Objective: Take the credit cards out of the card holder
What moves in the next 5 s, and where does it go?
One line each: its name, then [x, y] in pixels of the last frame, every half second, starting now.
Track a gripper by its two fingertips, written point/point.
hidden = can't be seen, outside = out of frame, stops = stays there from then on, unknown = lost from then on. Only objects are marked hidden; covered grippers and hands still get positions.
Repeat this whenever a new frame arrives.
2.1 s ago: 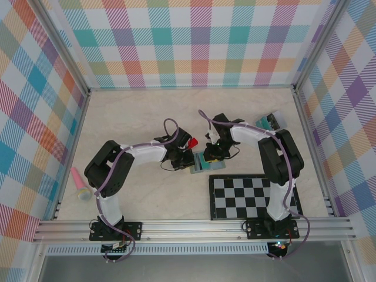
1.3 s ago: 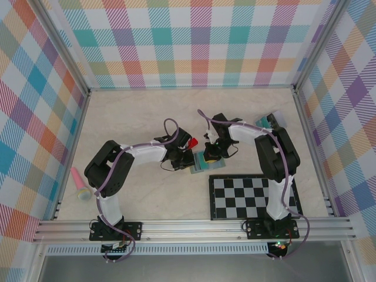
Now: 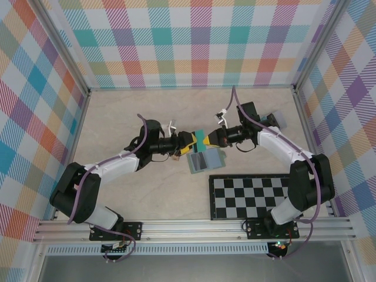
teal credit card: [199, 141] [199, 138] [199, 137] [229, 123] [258, 110] [267, 120] [267, 122] [266, 125] [266, 125] [266, 125] hidden
robot's left gripper: [192, 146]/[196, 140] [196, 137]/[196, 137] [197, 136]/[197, 136] [174, 146]/[187, 139] [156, 154]/[175, 149] [155, 155]/[175, 150] [156, 156]/[176, 151] [158, 157]/[177, 152] [159, 158]/[178, 153] [161, 158]/[179, 152] [164, 164]/[182, 156]
robot's right gripper: [204, 143]/[204, 143] [204, 140]/[204, 141] [203, 139]/[203, 139] [220, 127]/[220, 127] [259, 112]/[259, 112] [268, 119]/[268, 119] [269, 120]/[269, 120] [267, 125]/[270, 124] [264, 117]/[268, 117] [235, 128]/[241, 130] [213, 156]/[223, 155]

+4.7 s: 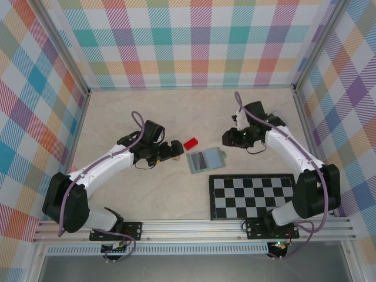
robot's left gripper: [162, 159]/[181, 152] [163, 168]/[181, 159] [167, 170]/[183, 161] [178, 169]/[194, 161] [183, 168]/[196, 162] [193, 164]/[200, 161] [195, 165]/[201, 161] [196, 163]/[202, 160] [195, 164]/[201, 161] [197, 164]/[201, 162] [200, 162]/[200, 162]
robot's right gripper: [224, 142]/[231, 143] [205, 163]/[217, 161] [205, 162]/[217, 160] [206, 158]/[221, 155] [209, 158]/[218, 157] stops

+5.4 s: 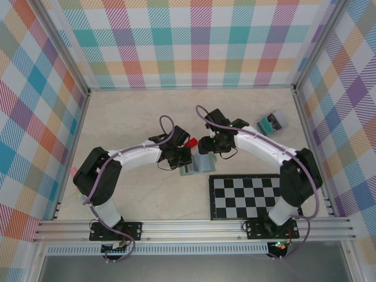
black credit card: [196, 163] [198, 163] [201, 163] [201, 163] [203, 163] [204, 163] [204, 163] [204, 163] [204, 163] [204, 163] [199, 163]
robot's left gripper: [189, 163]/[189, 163] [195, 165]/[201, 162] [201, 162]/[208, 158] [185, 158]/[190, 155] [190, 160]/[193, 158] [193, 163]/[196, 162] [195, 163]/[197, 161] [196, 164]/[198, 163] [198, 164]/[199, 163] [198, 164]/[200, 162] [197, 162]/[197, 162]
robot's right gripper: [202, 151]/[216, 149] [206, 147]/[221, 146] [206, 147]/[221, 147] [203, 157]/[213, 156] [202, 161]/[210, 161] [204, 161]/[210, 161] stops

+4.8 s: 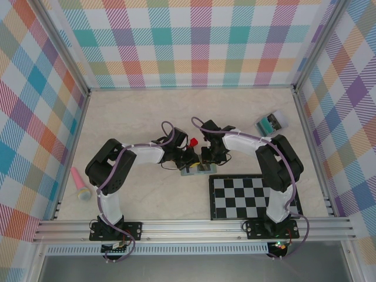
black credit card: [204, 163] [193, 163] [189, 159] [185, 147] [191, 130] [193, 127] [197, 126] [210, 118] [260, 104] [274, 115] [274, 117]
robot's left gripper: [199, 163]/[199, 163] [191, 161]/[191, 161] [186, 159]/[186, 159] [181, 146]/[181, 146] [187, 132]/[187, 132] [188, 129]/[188, 129] [189, 130]/[189, 130] [166, 139]/[180, 131] [148, 146]/[167, 138] [156, 150]/[172, 142] [157, 152]/[173, 144]
robot's right gripper: [205, 163]/[210, 163] [205, 163]/[210, 163] [206, 157]/[212, 157] [200, 143]/[211, 145] [194, 131]/[202, 136] [198, 129]/[206, 134] [196, 130]/[198, 132] [212, 121]/[212, 121] [261, 107]/[261, 107] [275, 115]/[276, 115] [277, 116]/[277, 116]

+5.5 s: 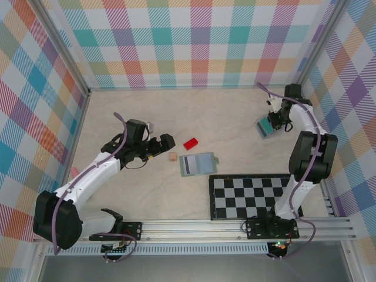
robot's right gripper: [275, 121]/[275, 121] [273, 123]/[277, 121] [274, 123]/[275, 122] [278, 119]/[278, 119] [276, 120]/[277, 120] [275, 123]/[278, 121] [276, 119]/[281, 118] [277, 117]/[284, 118] [276, 127]/[282, 130] [280, 120]/[286, 122] [278, 120]/[283, 122]

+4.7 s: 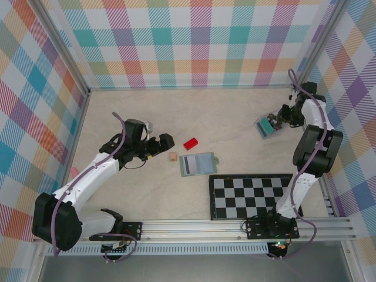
robot's left gripper: [156, 151]/[172, 143] [156, 151]/[172, 143] [157, 151]/[173, 144] [157, 152]/[173, 144] [159, 157]/[175, 149] [174, 162]/[188, 156] [181, 167]/[191, 162] [183, 170]/[189, 167] [184, 170]/[188, 168] [184, 168]/[188, 166] [183, 164]/[189, 161]
robot's right gripper: [280, 119]/[285, 121] [278, 120]/[281, 121] [274, 125]/[275, 125] [276, 119]/[280, 120] [259, 122]/[265, 124] [208, 155]/[214, 155] [205, 165]/[213, 164] [205, 164]/[213, 163] [206, 164]/[207, 164] stops

